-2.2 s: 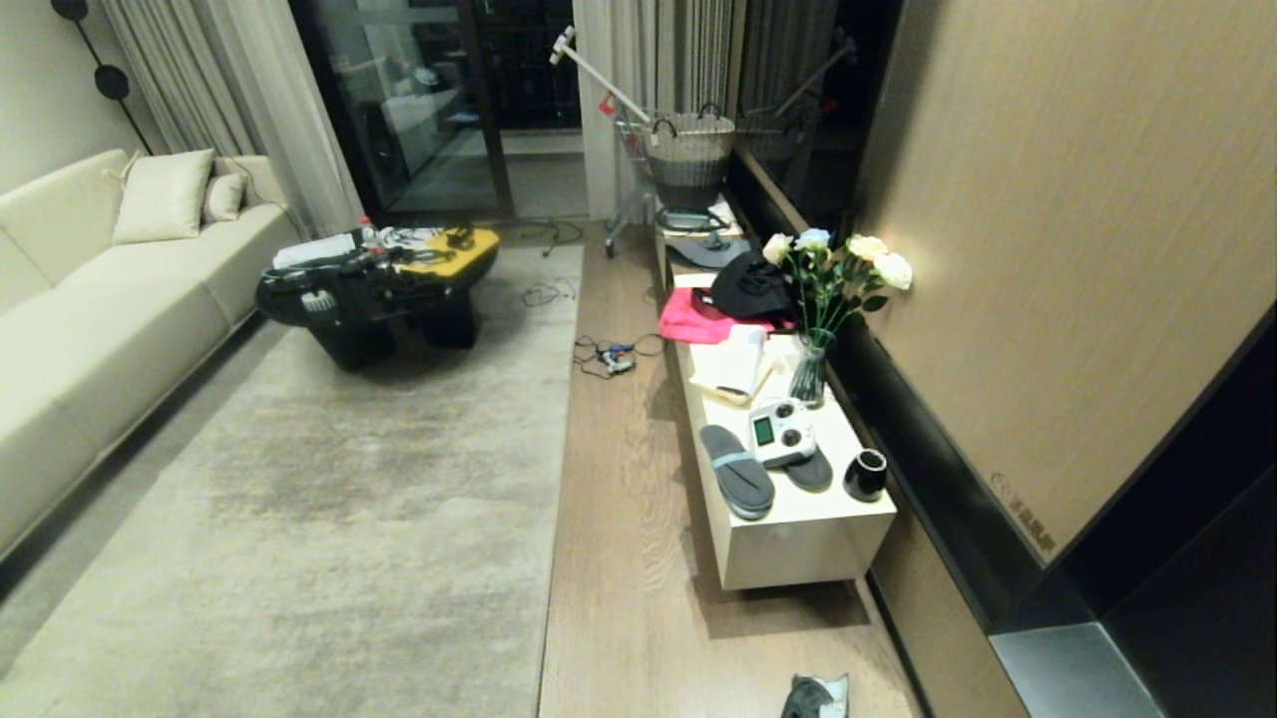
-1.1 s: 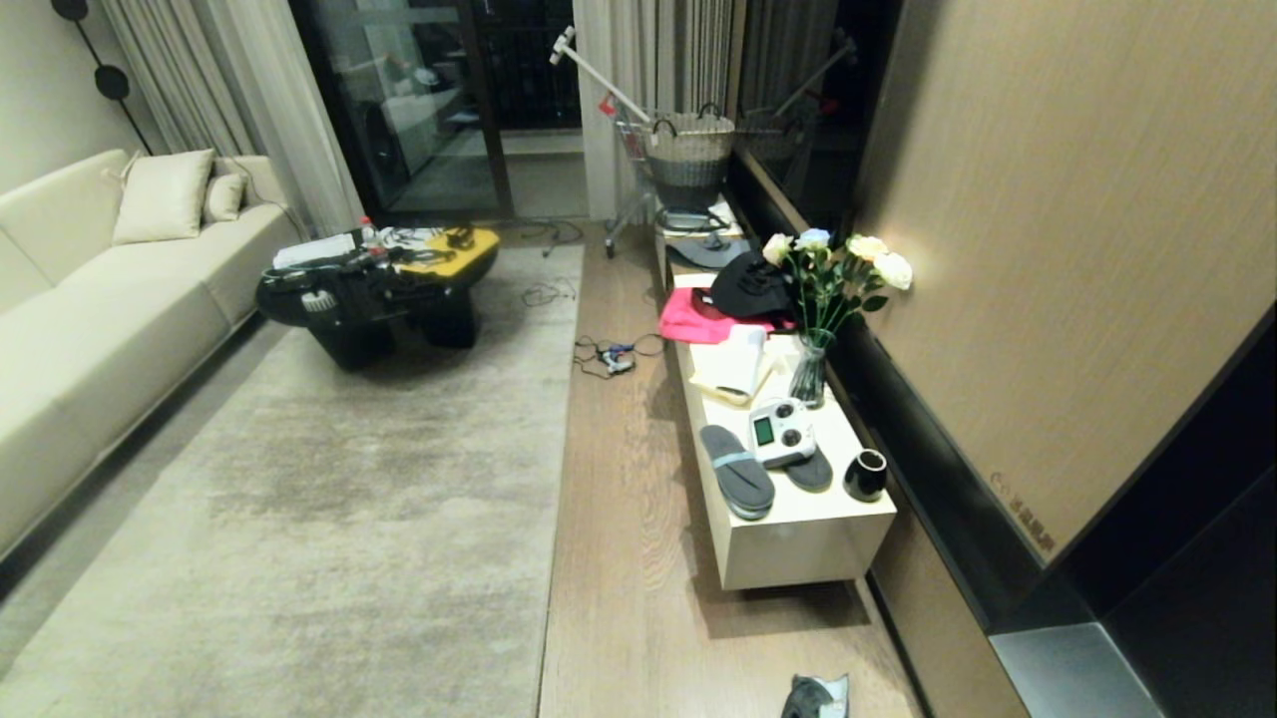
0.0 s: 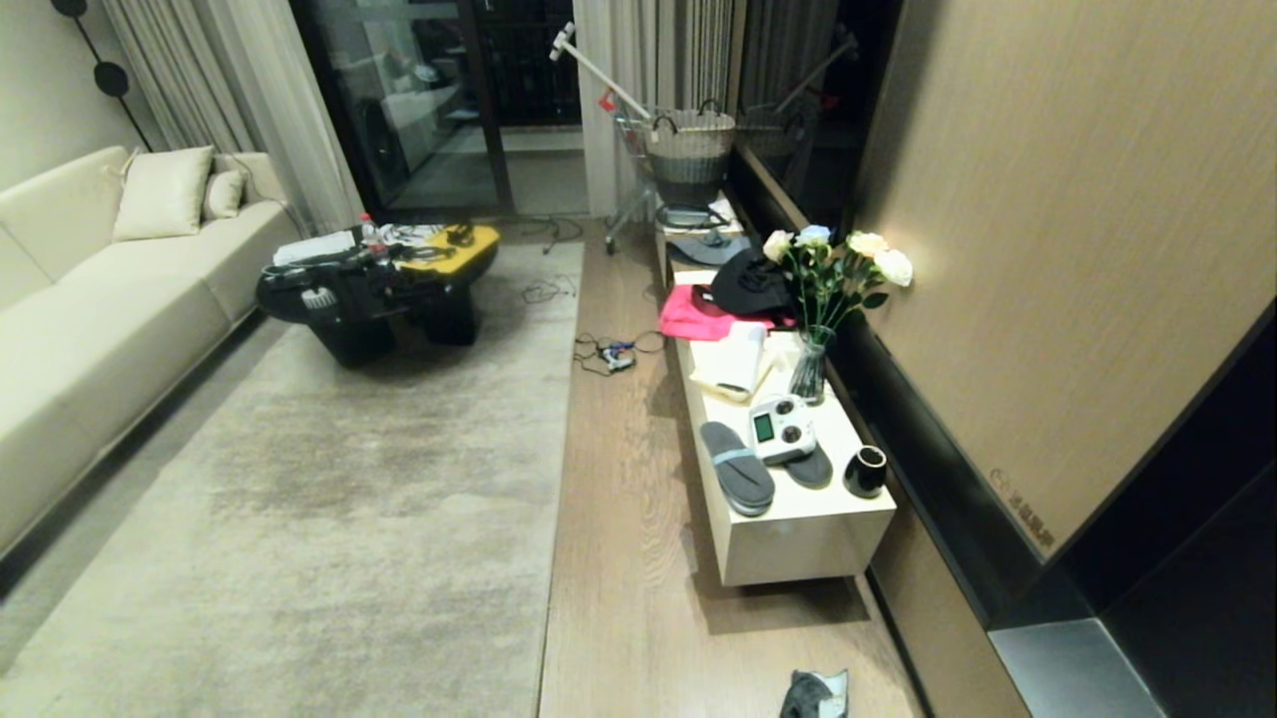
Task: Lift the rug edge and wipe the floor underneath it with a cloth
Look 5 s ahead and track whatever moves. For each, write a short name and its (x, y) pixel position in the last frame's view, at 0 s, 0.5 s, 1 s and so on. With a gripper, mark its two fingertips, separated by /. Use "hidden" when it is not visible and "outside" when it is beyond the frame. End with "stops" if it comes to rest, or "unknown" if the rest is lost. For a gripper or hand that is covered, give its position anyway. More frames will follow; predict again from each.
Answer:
dark gray and white cloth: (814, 704) (808, 675) (808, 672) (808, 672) (808, 672) (808, 672) (809, 670) (811, 666) (814, 659) (818, 649) (825, 635)

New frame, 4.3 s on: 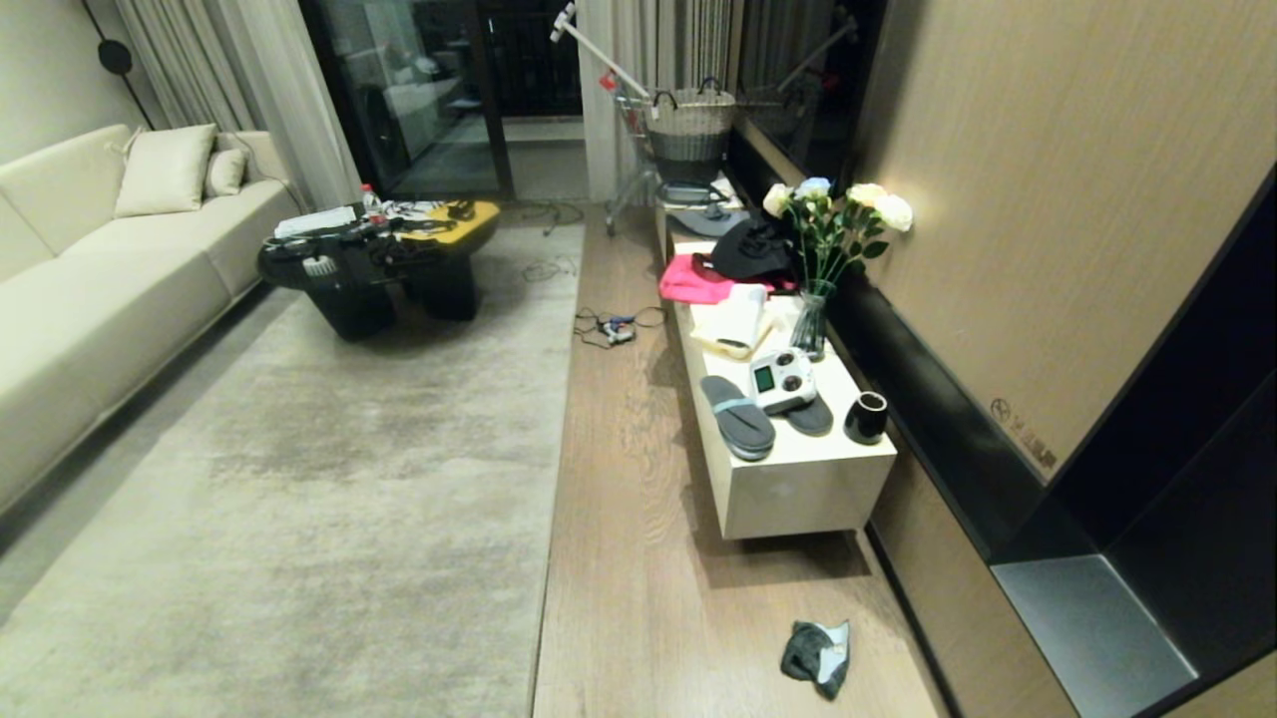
dark gray and white cloth: (816, 654) (823, 640) (829, 626) (837, 609) (840, 602) stops

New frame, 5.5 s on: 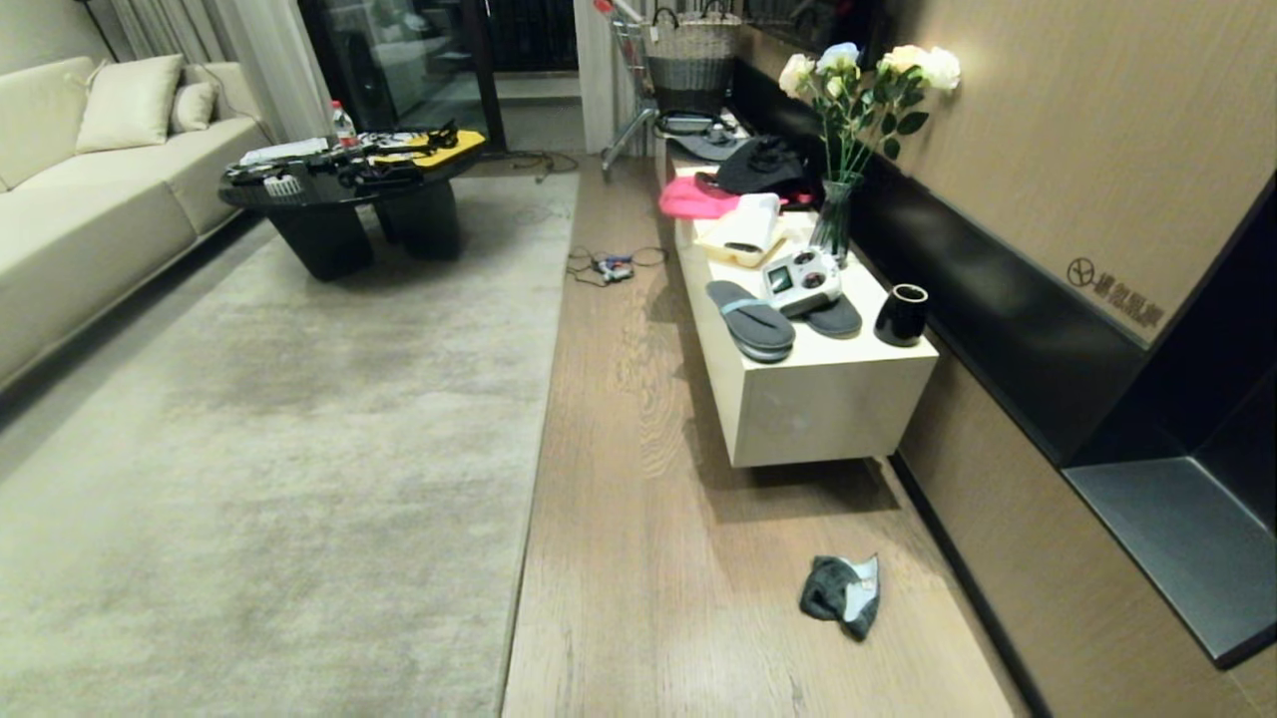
dark gray and white cloth: (842, 592) (844, 562) (848, 531) (854, 501) (861, 472) (870, 443) (883, 414) (898, 388) (919, 360) (944, 331) (974, 299)

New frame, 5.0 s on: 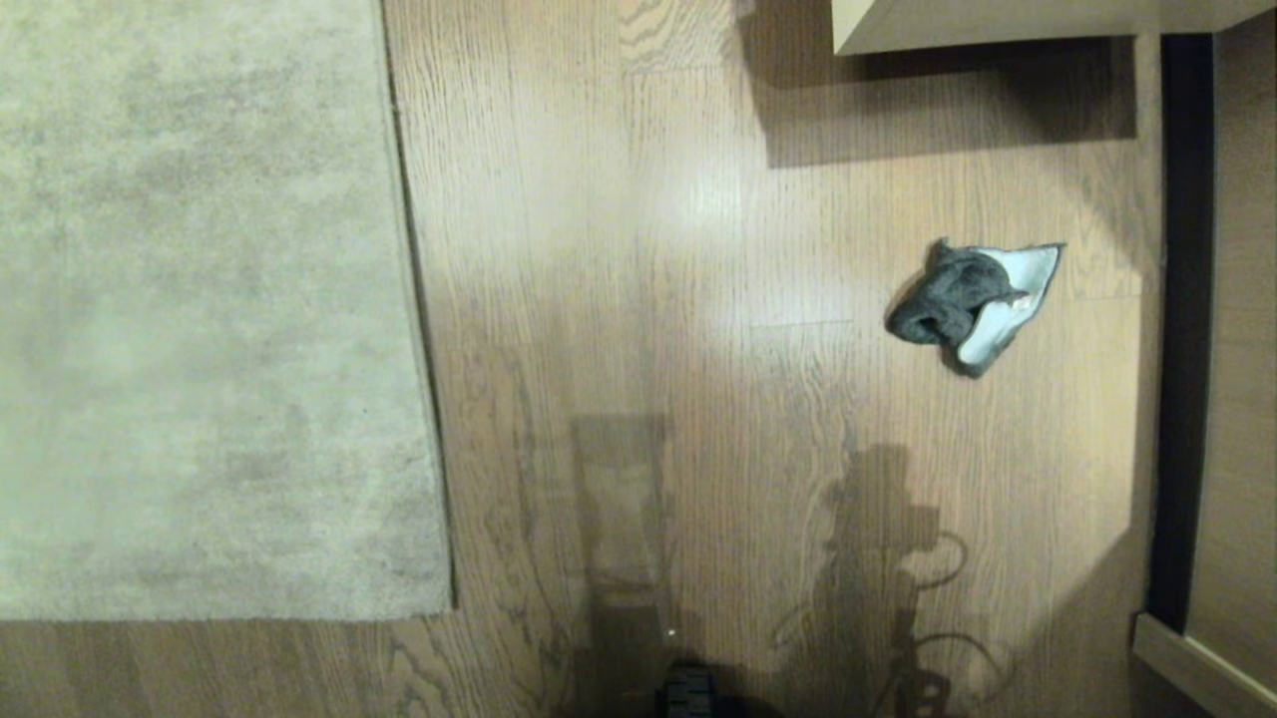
dark gray and white cloth: (974, 299) (1013, 271) (1024, 265) stops
robot's right gripper: outside outside outside outside outside outside outside outside outside (1254, 613)/(1257, 612) (1176, 543)/(1179, 542)

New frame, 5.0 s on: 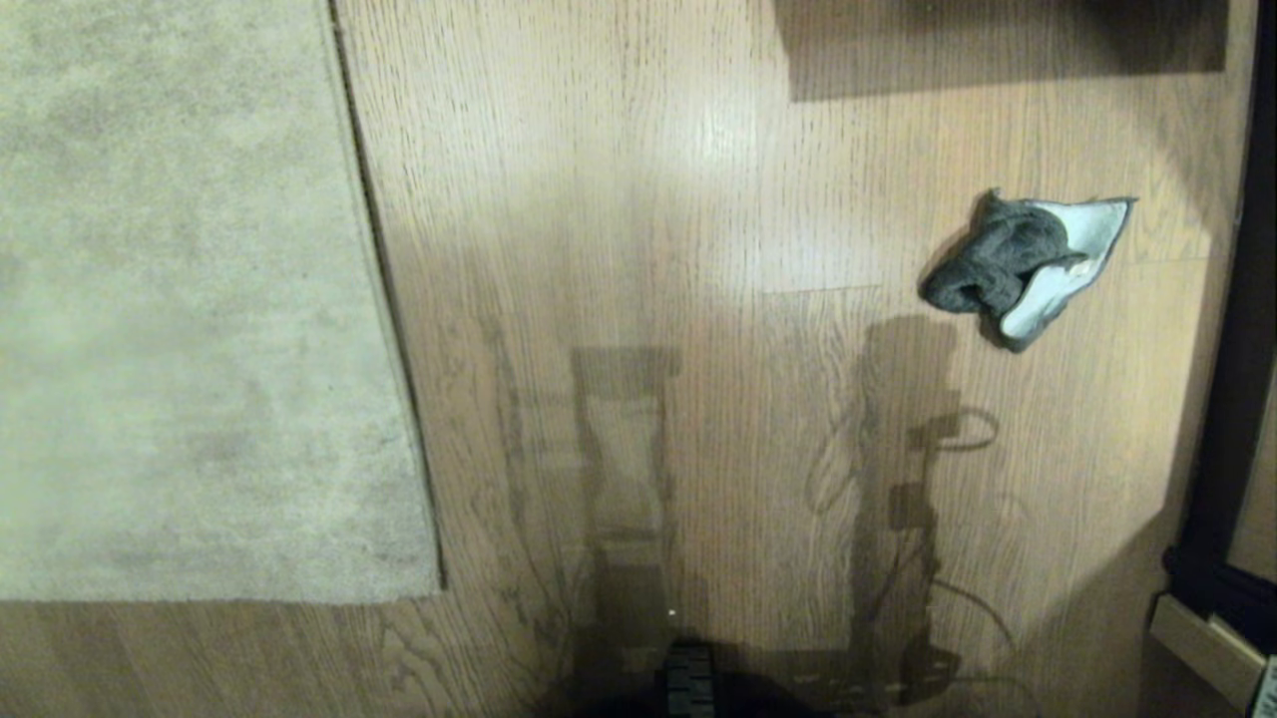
robot's right gripper: (1176, 543)/(1179, 542) (1097, 455)/(1156, 443) (1028, 406)/(1109, 399) (961, 341)/(1044, 339) (905, 308)/(985, 308) (930, 267)/(1015, 268) (971, 264)/(1063, 264) (959, 247)/(1047, 247) (974, 254)/(1024, 254) (1007, 257)/(1010, 257) (1037, 291)/(1040, 291)

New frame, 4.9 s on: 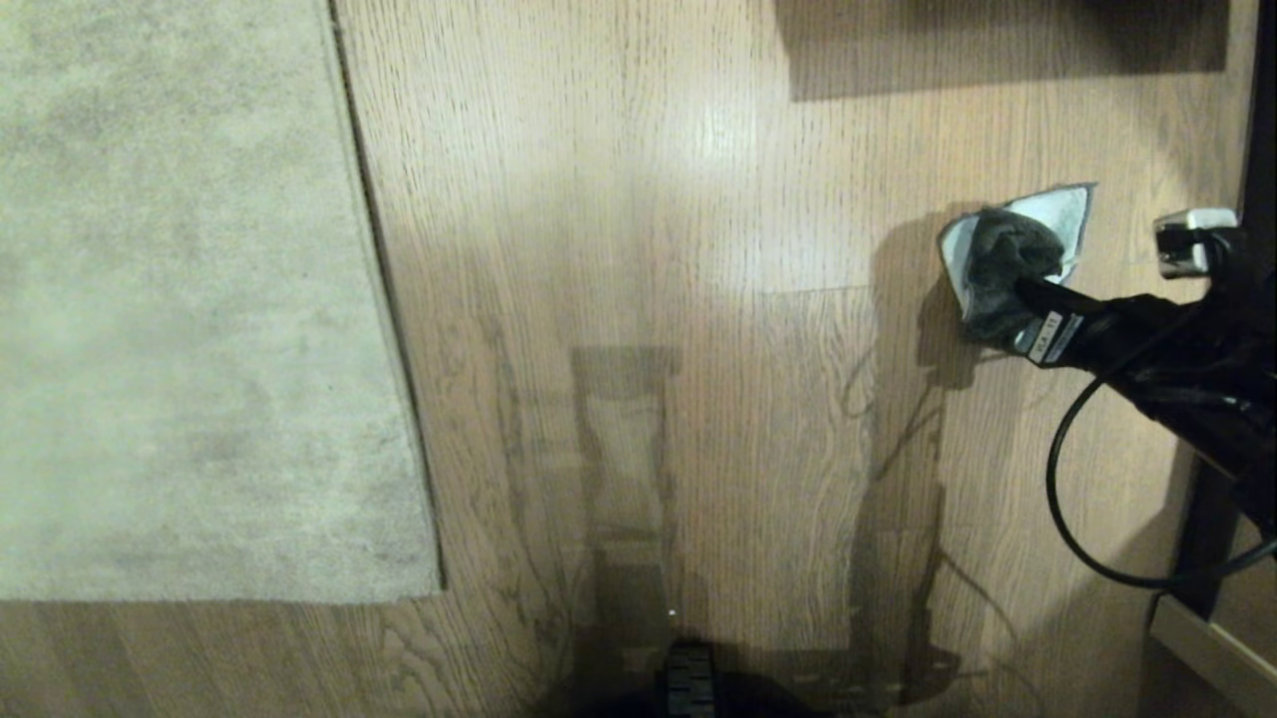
dark gray and white cloth: (1014, 261) (1011, 301) (1037, 346) (1058, 381) (1071, 421) (1086, 468) (1122, 528) (1152, 621) (1178, 653) (1206, 657) (1204, 663)
robot's right gripper: (1026, 281)/(1029, 280) (1072, 317)/(1076, 317) (1111, 364)/(1115, 363) (1133, 400)/(1137, 399) (1147, 441)/(1151, 441) (1163, 493)/(1167, 492) (1209, 560)/(1214, 559) (1274, 693)/outside outside outside outside

